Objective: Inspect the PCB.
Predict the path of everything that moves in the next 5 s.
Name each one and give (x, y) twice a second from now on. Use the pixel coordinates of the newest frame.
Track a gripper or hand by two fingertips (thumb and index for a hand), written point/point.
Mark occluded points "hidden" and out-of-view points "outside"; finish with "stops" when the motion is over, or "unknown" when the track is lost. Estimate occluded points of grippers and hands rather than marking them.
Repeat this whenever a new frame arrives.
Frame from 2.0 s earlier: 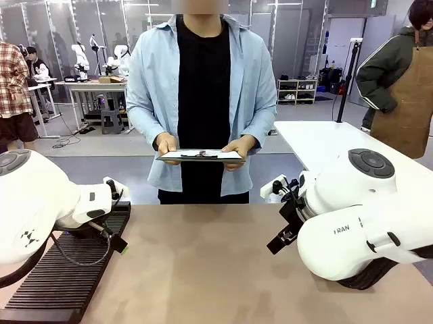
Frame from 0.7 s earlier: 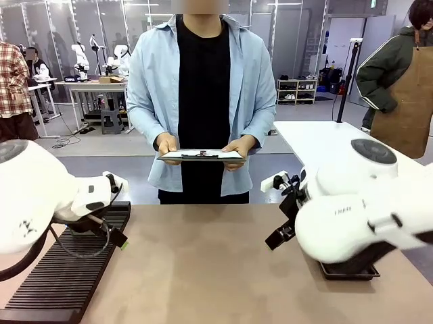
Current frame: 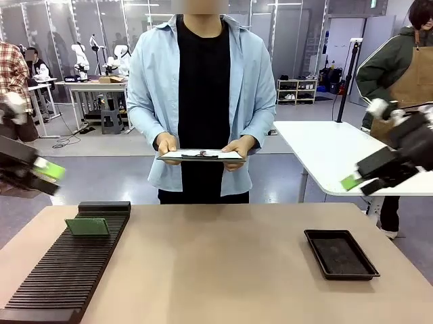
robot's left gripper: (56, 175)/(53, 190) outside outside outside outside (12, 207)/outside (21, 211)/(13, 180) (25, 218)/(25, 189) (48, 216)/(57, 191) (65, 222)/(74, 199) (70, 232)/(80, 210)
robot's right gripper: (367, 194)/(349, 186) outside outside outside stops

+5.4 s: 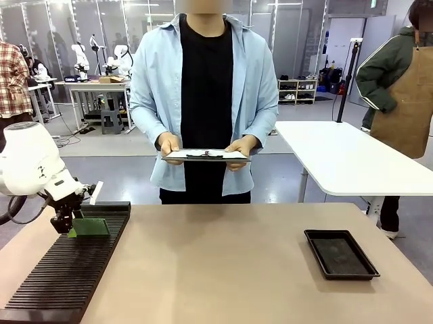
green circuit board: (87, 227) (87, 227) (87, 219) (92, 208) (106, 195) (119, 183) (125, 180) stops
clipboard with white paper: (206, 155) (206, 156) (206, 157) (208, 158) (213, 159) (217, 160) (218, 159) (214, 159) (218, 160) stops
red pen: (206, 153) (206, 154) (206, 155) (208, 156) (213, 158) (218, 159) (218, 159) (215, 159) (219, 160) (226, 162) (224, 158)
hand on the left: (176, 151)/(181, 162) (175, 151)/(181, 163) (175, 152)/(181, 165) (176, 152)/(181, 165) (179, 152)/(180, 164) (181, 152)/(179, 163) (184, 153)/(181, 162) (180, 152)/(177, 162) (167, 153)/(169, 163) (133, 163)/(140, 166) (126, 167)/(135, 166)
hand on the right: (226, 150)/(228, 163) (226, 151)/(228, 164) (226, 152)/(228, 165) (228, 153)/(230, 166) (231, 153)/(233, 165) (234, 153)/(236, 164) (236, 151)/(239, 162) (234, 151)/(238, 161) (234, 152)/(239, 162) (234, 152)/(238, 162) (231, 150)/(233, 163)
robot's left gripper: (77, 229)/(78, 228) (77, 232)/(78, 229) (78, 230)/(78, 229) (74, 208)/(74, 207) (86, 207)/(86, 207) (119, 192)/(119, 192) (126, 189)/(126, 190) stops

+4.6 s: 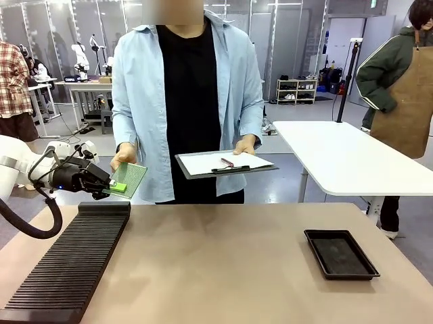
green circuit board: (125, 180) (125, 180) (131, 175) (144, 164) (169, 142) (198, 123) (216, 124) (223, 122) (218, 126) (224, 125) (241, 121)
clipboard with white paper: (224, 163) (221, 159) (218, 161) (219, 164) (217, 163) (210, 156) (215, 153) (220, 156) (215, 156) (218, 157) (229, 159)
red pen: (227, 162) (223, 157) (219, 159) (219, 163) (217, 162) (210, 154) (216, 152) (221, 155) (215, 156) (218, 157) (230, 158)
hand on the left: (126, 165)/(134, 166) (126, 168)/(135, 166) (131, 163)/(139, 162) (146, 152)/(147, 153) (167, 132)/(163, 137) (184, 113)/(187, 121) (202, 118)/(206, 125) (205, 119)/(212, 125) (206, 120)/(210, 127) (211, 119)/(215, 127) (224, 115)/(227, 122)
hand on the right: (234, 153)/(238, 162) (231, 149)/(232, 164) (230, 150)/(233, 163) (234, 153)/(239, 163) (237, 153)/(242, 166) (234, 149)/(238, 166) (238, 148)/(240, 163) (240, 149)/(242, 166) (238, 150)/(240, 167) (240, 151)/(243, 168) (248, 152)/(251, 169)
robot's left gripper: (126, 190)/(127, 191) (127, 190)/(127, 191) (125, 185)/(126, 194) (122, 181)/(126, 197) (121, 179)/(125, 198) (121, 179)/(125, 198) (121, 179)/(125, 198) (117, 177)/(121, 197) (34, 170)/(34, 188) outside outside

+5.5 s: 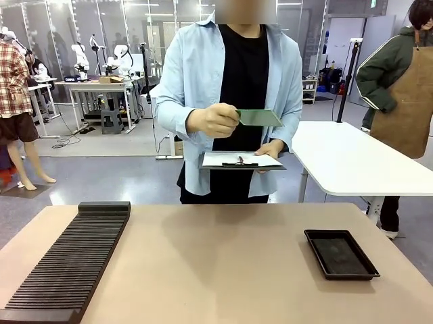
green circuit board: (258, 117) (250, 131) (242, 144) (240, 152) (249, 153) (257, 153) (262, 155) (265, 157) (267, 159) stops
clipboard with white paper: (241, 161) (233, 162) (224, 163) (222, 164) (229, 163) (235, 163) (239, 164) (240, 165) stops
red pen: (241, 159) (233, 161) (225, 162) (222, 163) (228, 163) (234, 163) (238, 164) (240, 165) stops
hand on the left: (237, 111)/(239, 118) (234, 126)/(234, 133) (230, 140)/(229, 149) (231, 148)/(228, 158) (240, 148)/(236, 158) (249, 148)/(244, 158) (254, 150)/(248, 159) (256, 152)/(250, 161) stops
hand on the right: (256, 153)/(258, 170) (249, 154)/(251, 171) (242, 155)/(244, 172) (241, 156)/(243, 171) (248, 155)/(250, 170) (254, 154)/(258, 168) (258, 154)/(261, 167) stops
robot's right gripper: outside outside outside outside (431, 216)/outside (350, 193)/(356, 152) (307, 192)/(311, 152) (276, 181)/(279, 143) (260, 171)/(262, 147) (258, 166)/(259, 151) (258, 160)/(258, 159)

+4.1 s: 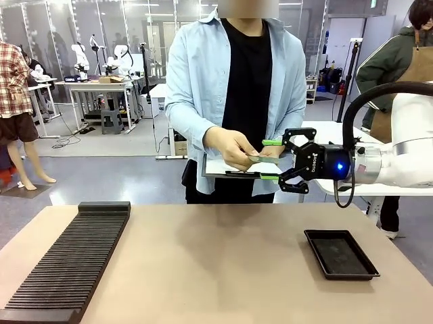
green circuit board: (268, 159) (269, 160) (270, 160) (270, 160) (270, 160) (269, 160) (269, 160) (269, 160) (269, 160) (286, 167) (328, 186)
clipboard with white paper: (242, 167) (242, 167) (241, 167) (241, 166) (238, 167) (232, 170) (225, 172) (218, 171) (208, 166) (209, 162) (222, 155)
red pen: (242, 167) (242, 167) (242, 167) (241, 167) (238, 168) (232, 171) (225, 173) (218, 170) (206, 164) (198, 150) (194, 122)
hand on the left: (258, 155)/(252, 163) (259, 154)/(252, 162) (259, 153)/(252, 162) (259, 152)/(252, 161) (258, 147)/(254, 165) (254, 134)/(259, 173) (234, 135)/(240, 171) (219, 150)/(219, 169) (208, 162)/(200, 166) (196, 147)/(196, 151) (185, 108)/(201, 120)
hand on the right: (260, 155)/(263, 167) (260, 153)/(263, 167) (260, 152)/(263, 167) (260, 151)/(262, 166) (255, 151)/(258, 166) (246, 153)/(252, 166) (236, 158)/(244, 167) (232, 158)/(241, 166) (230, 155)/(238, 166) (234, 151)/(240, 165) (245, 148)/(249, 164)
robot's right gripper: (260, 167)/(261, 151) (257, 164)/(258, 153) (258, 161)/(258, 160) (258, 162)/(258, 161) (258, 162)/(258, 161) (258, 162)/(258, 161) (258, 162)/(258, 161) (258, 162)/(258, 161) (258, 162)/(258, 161) (266, 163)/(266, 162) (317, 198)/(317, 197)

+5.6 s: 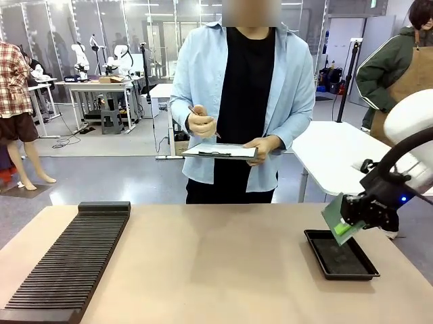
green circuit board: (344, 219) (336, 232) (331, 240) (329, 248) (330, 251) stops
clipboard with white paper: (222, 152) (207, 150) (201, 152) (203, 152) (208, 153) (216, 156) (225, 158) (211, 160) (207, 161) (216, 159) (224, 156)
red pen: (204, 122) (217, 132) (209, 133) (198, 132) (189, 132) (179, 132) (170, 133) (158, 131) (162, 133) (187, 126) (210, 118)
hand on the left: (199, 108)/(213, 119) (219, 123)/(222, 136) (211, 124)/(213, 137) (200, 124)/(203, 137) (188, 124)/(193, 137) (176, 125)/(184, 135) (163, 126)/(175, 134) (151, 125)/(163, 132) (155, 124)/(167, 132) (180, 109)/(192, 124) (204, 95)/(215, 116)
hand on the right: (244, 146)/(247, 161) (231, 144)/(235, 159) (227, 145)/(231, 161) (228, 146)/(232, 161) (232, 147)/(235, 162) (234, 148)/(237, 163) (237, 149)/(239, 164) (226, 150)/(230, 166) (225, 152)/(230, 164) (235, 152)/(239, 165) (244, 151)/(248, 166)
robot's right gripper: (338, 234)/(337, 234) (332, 246)/(331, 245) (327, 253)/(326, 253) (337, 257)/(318, 251) (351, 247)/(328, 243) (360, 242)/(331, 238) (359, 243)/(331, 239) (359, 243)/(331, 238) (373, 214)/(344, 208) (432, 175)/(404, 167) outside

